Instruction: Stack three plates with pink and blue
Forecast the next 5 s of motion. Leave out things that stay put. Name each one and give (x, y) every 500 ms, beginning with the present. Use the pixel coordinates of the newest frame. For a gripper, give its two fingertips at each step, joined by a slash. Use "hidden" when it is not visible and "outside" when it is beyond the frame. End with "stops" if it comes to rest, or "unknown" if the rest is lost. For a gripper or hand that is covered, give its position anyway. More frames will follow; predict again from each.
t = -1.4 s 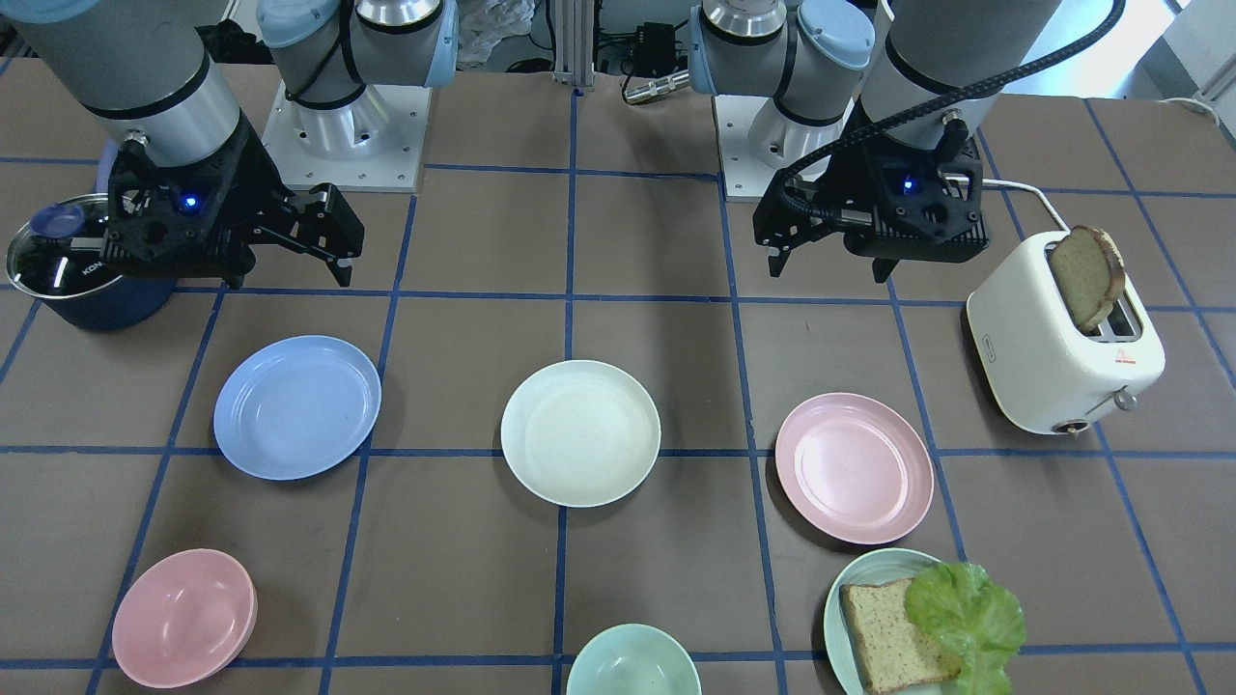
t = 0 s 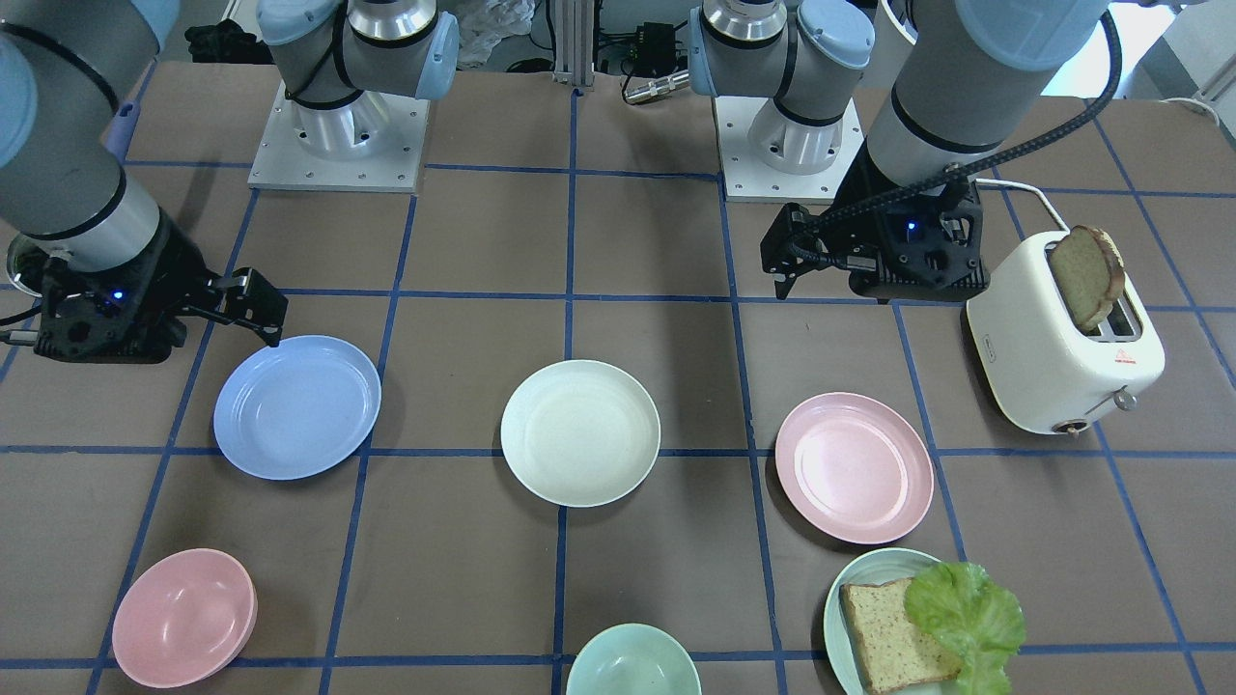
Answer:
blue plate: (297, 407) (297, 407) (299, 406) (300, 405) (301, 404) (295, 402) (288, 400) (270, 407) (270, 405) (312, 404) (387, 404)
pink plate: (854, 467) (854, 467) (854, 470) (854, 473) (854, 477) (820, 463) (782, 448) (633, 435) (602, 436) (591, 435) (587, 434)
robot's left gripper: (873, 299)/(782, 295) (848, 421)/(765, 419) (825, 473)/(752, 473) (807, 477)/(747, 477) (777, 477)/(774, 477) (750, 461)/(747, 461) (660, 432)/(657, 432) (545, 440)/(542, 441) (522, 440)/(519, 441) (533, 430)/(486, 440) (654, 416)/(568, 430)
robot's right gripper: (280, 338)/(194, 338) (244, 388)/(171, 388) (256, 392)/(192, 393) (244, 397)/(219, 397) (230, 398)/(227, 398) (221, 396)/(218, 396) (204, 390)/(201, 390) (189, 395)/(186, 395) (188, 394)/(185, 394) (200, 390)/(197, 389) (267, 386)/(264, 386)

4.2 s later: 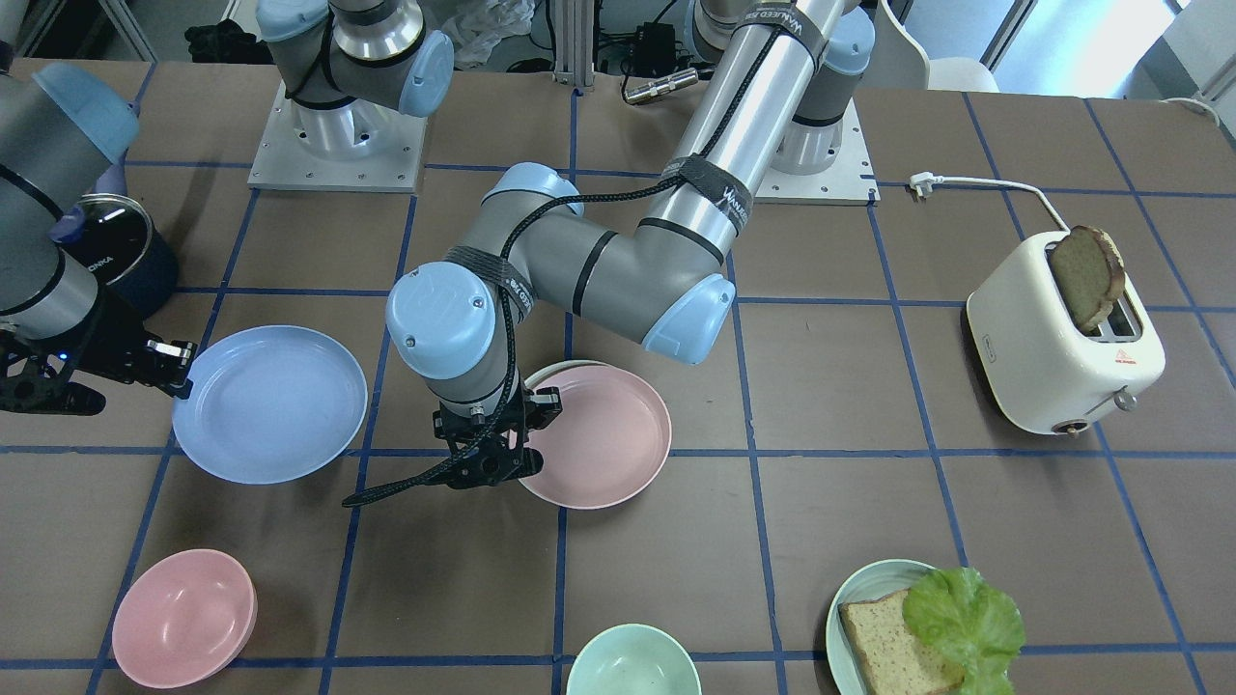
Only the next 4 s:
blue plate: (270, 404) (346, 404) (421, 404) (499, 415) (552, 425) (572, 429) stops
robot's left gripper: (520, 437)/(507, 440) (571, 428)/(496, 445) (730, 376)/(639, 386) (832, 292)/(731, 292) (839, 271)/(743, 272) (843, 276)/(747, 276) (847, 275)/(751, 275) (850, 269)/(753, 270) (865, 266)/(768, 269)
robot's right gripper: (189, 391)/(186, 391) (219, 388)/(215, 388) (328, 382)/(325, 381) (442, 376)/(439, 376) (489, 396)/(486, 395) (507, 399)/(487, 392) (461, 413)/(391, 401) (389, 328)/(298, 326) (364, 267)/(266, 272)

